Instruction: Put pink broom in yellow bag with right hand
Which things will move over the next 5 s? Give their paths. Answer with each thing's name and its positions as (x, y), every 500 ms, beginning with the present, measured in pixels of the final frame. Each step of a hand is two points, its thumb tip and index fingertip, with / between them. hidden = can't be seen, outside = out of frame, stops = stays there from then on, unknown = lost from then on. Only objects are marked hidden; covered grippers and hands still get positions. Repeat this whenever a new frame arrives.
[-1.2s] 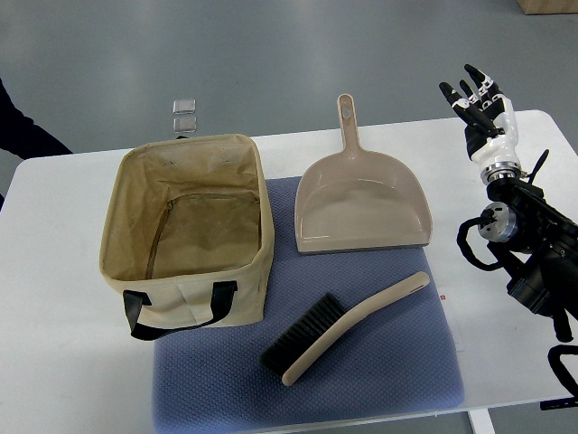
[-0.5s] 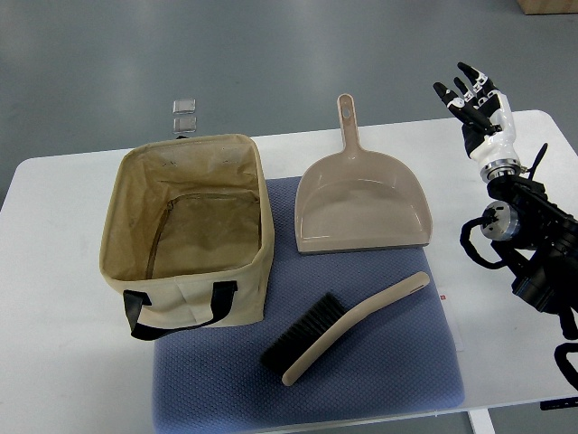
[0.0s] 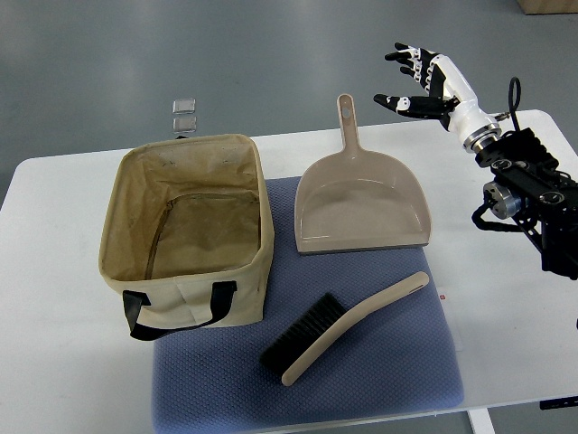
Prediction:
pink hand broom with black bristles: (338, 328) (338, 328) (338, 328) (338, 328) (338, 328) (338, 328) (338, 328) (338, 328) (337, 328) (337, 328) (346, 311)
white and black robot hand: (376, 99)/(387, 57) (393, 172)/(373, 131) (410, 246)/(360, 204) (413, 291)/(355, 247) (407, 306)/(354, 261) (401, 308)/(351, 266) (395, 309)/(350, 271) (395, 307)/(354, 274) (391, 302)/(359, 278) (387, 297)/(364, 281) (396, 273)/(375, 260)

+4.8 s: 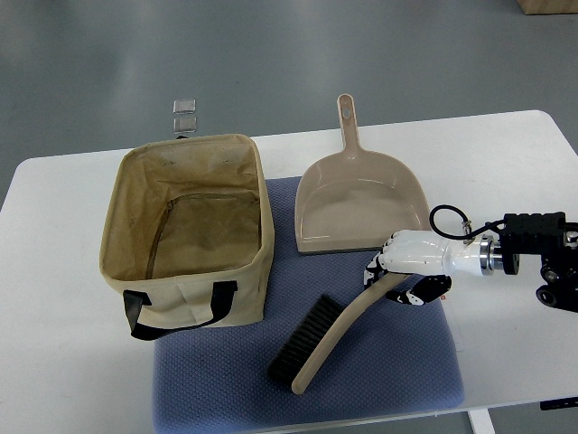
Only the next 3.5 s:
pink hand broom with black bristles: (337, 329) (358, 284) (336, 182) (313, 80) (278, 122) (243, 164) (208, 206) (208, 206)
white and black robot hand: (387, 295)/(366, 280) (409, 242)/(389, 229) (394, 147)/(374, 132) (379, 52)/(359, 34) (352, 67)/(333, 42) (324, 82)/(306, 50) (296, 98)/(280, 58) (390, 104)/(372, 82)

